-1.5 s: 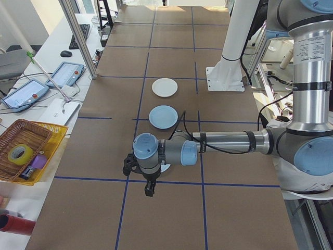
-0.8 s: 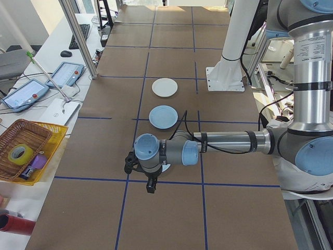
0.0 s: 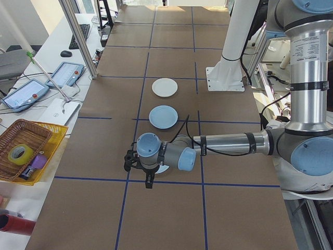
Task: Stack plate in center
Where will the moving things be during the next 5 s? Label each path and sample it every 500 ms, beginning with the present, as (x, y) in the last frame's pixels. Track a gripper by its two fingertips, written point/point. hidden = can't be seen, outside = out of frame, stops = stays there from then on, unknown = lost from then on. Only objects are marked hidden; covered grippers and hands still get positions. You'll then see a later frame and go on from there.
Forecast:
light blue plate: (157, 158) (157, 158) (157, 158) (157, 158) (158, 157) (162, 151) (162, 138) (161, 123) (162, 118) stops
gripper: (149, 188)/(150, 184) (153, 188)/(154, 183) (157, 188)/(158, 182) (157, 185)/(158, 180) (157, 182)/(157, 177) (159, 176)/(160, 171) (161, 160)/(161, 157) (162, 144)/(162, 140) (164, 135)/(164, 131) (166, 131)/(166, 127) (168, 115)/(168, 110)

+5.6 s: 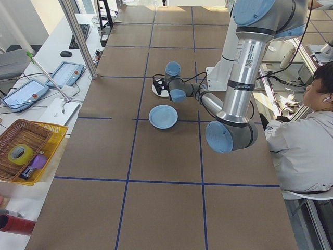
white plate: (164, 87) (164, 87) (164, 86) (163, 84) (162, 85) (164, 97) (165, 107) (164, 112) (163, 115) stops
gripper: (170, 95)/(170, 91) (170, 95)/(170, 92) (170, 95)/(170, 92) (168, 93)/(168, 91) (167, 95)/(167, 92) (167, 110)/(167, 107) (166, 123)/(166, 119) (165, 129)/(165, 125) (161, 140)/(162, 136) (156, 154)/(157, 149) (150, 167)/(152, 163)

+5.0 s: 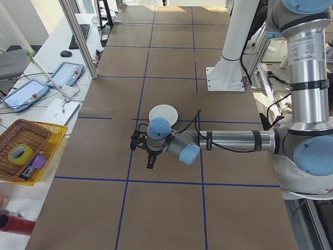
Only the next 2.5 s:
gripper: (150, 168)/(151, 164) (150, 179)/(152, 175) (151, 189)/(152, 185) stops

